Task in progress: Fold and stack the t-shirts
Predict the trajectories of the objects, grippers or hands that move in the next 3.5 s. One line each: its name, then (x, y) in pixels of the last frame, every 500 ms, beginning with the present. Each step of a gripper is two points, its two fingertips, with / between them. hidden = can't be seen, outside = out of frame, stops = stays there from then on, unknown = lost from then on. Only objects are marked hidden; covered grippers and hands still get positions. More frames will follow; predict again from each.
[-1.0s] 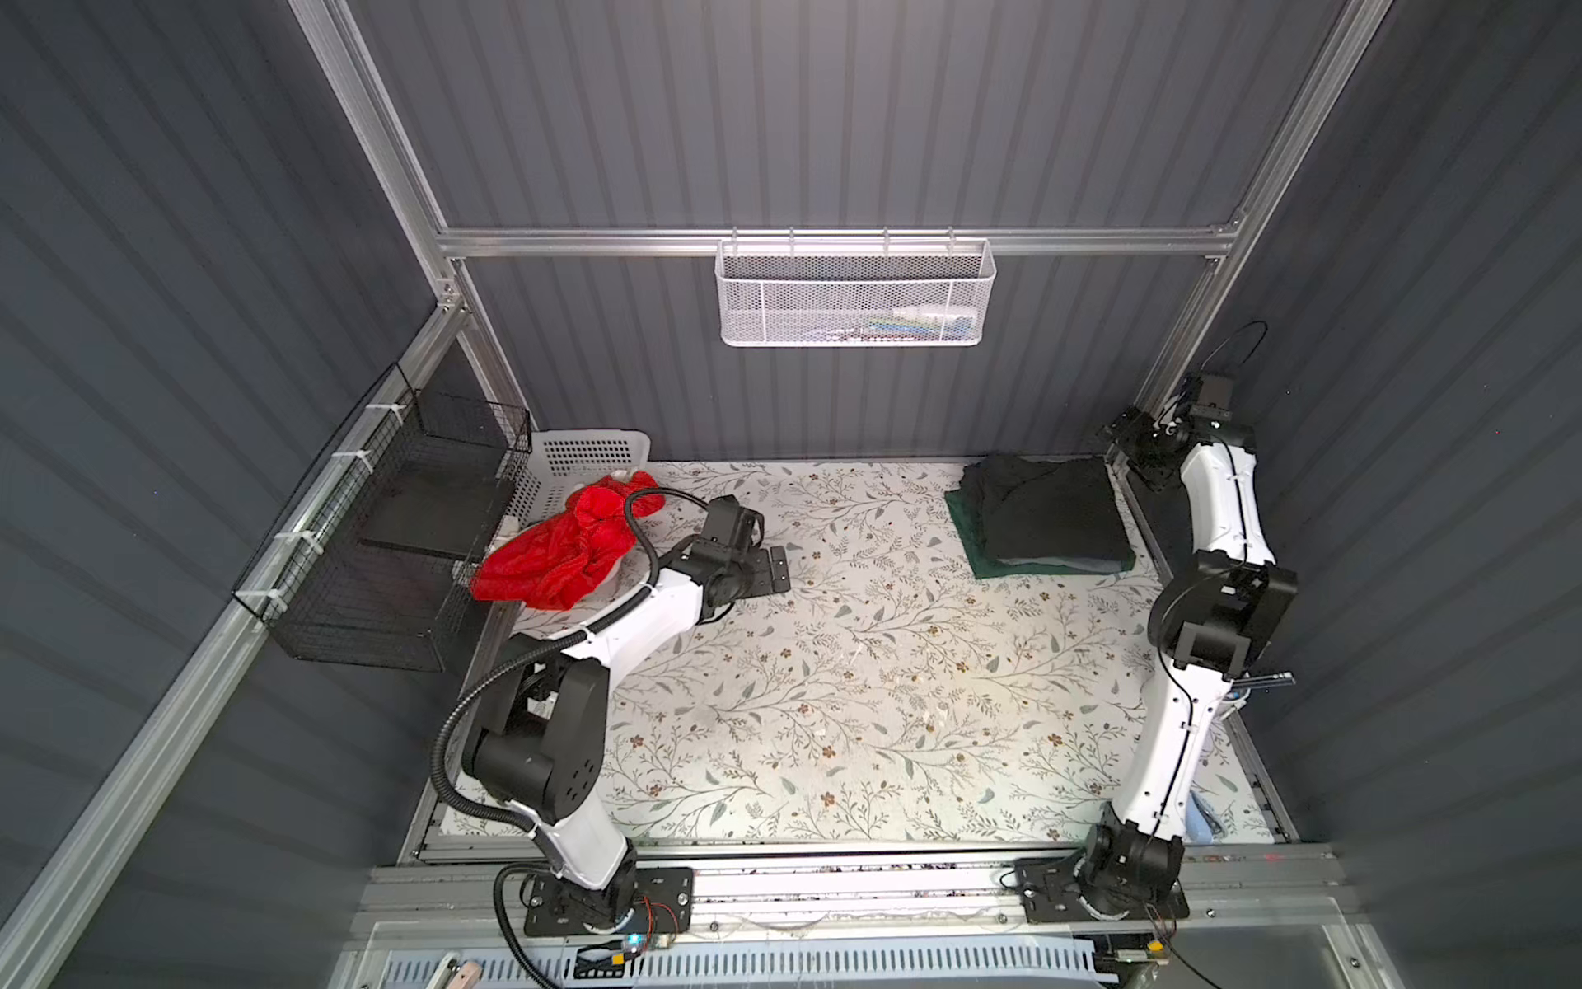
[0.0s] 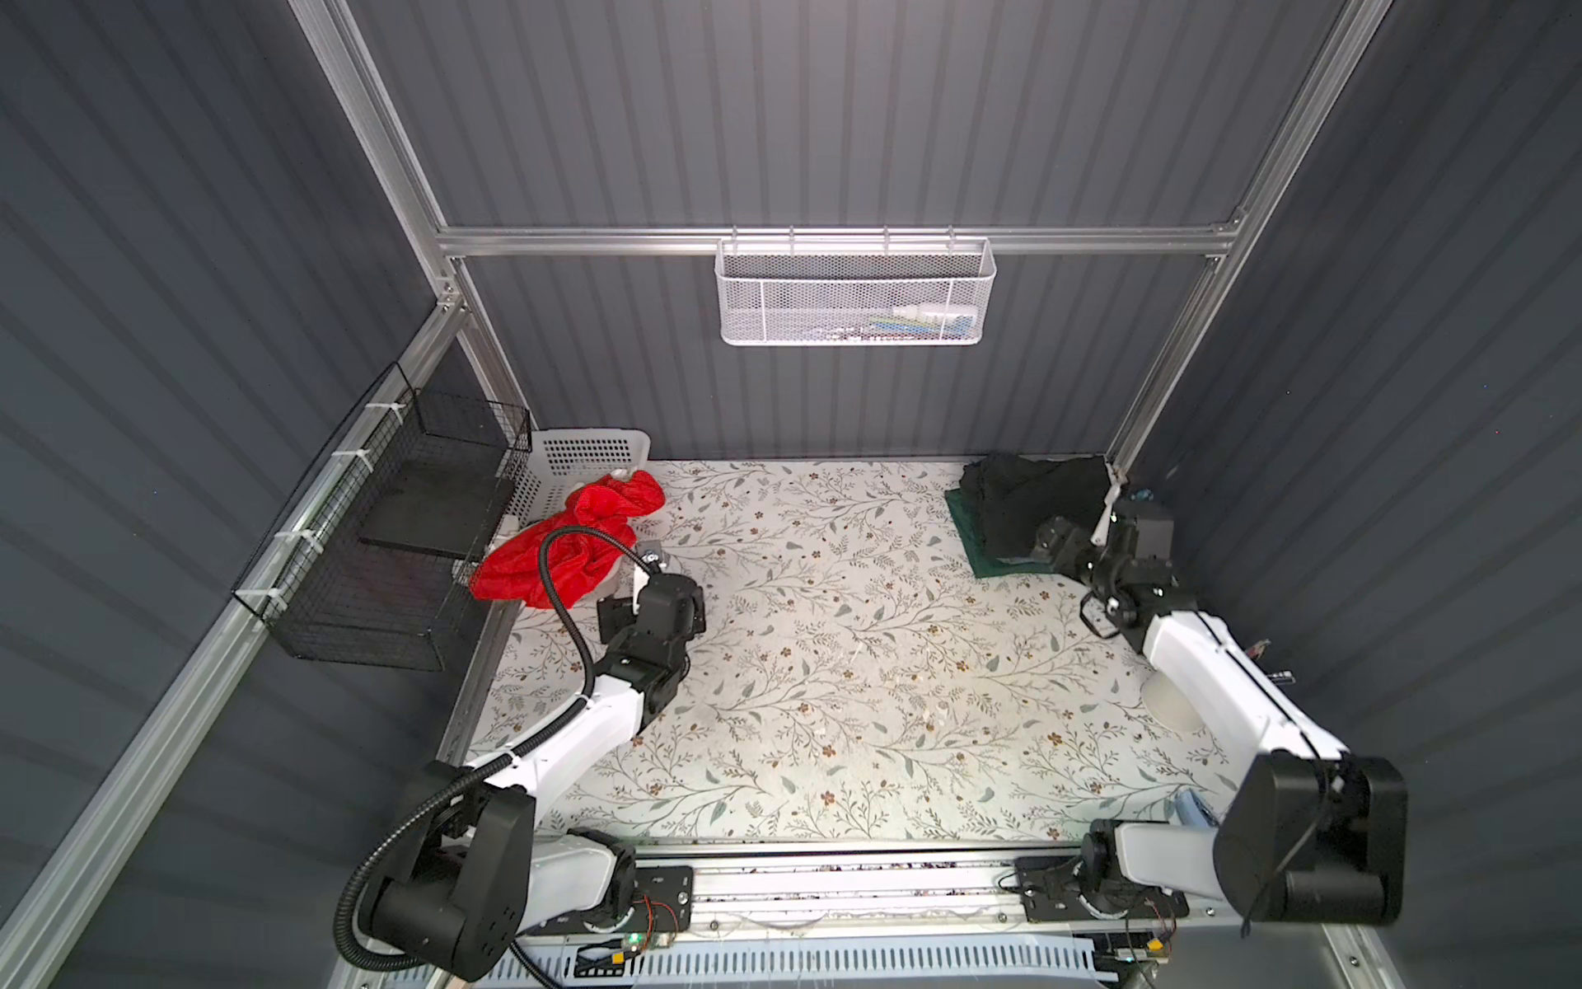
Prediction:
robot's right gripper: (1040, 528)/(1095, 551) (1067, 579)/(1128, 600) (1083, 595)/(1143, 621) (1083, 589)/(1143, 615) (1062, 585)/(1120, 602) (1043, 575)/(1101, 585) stops

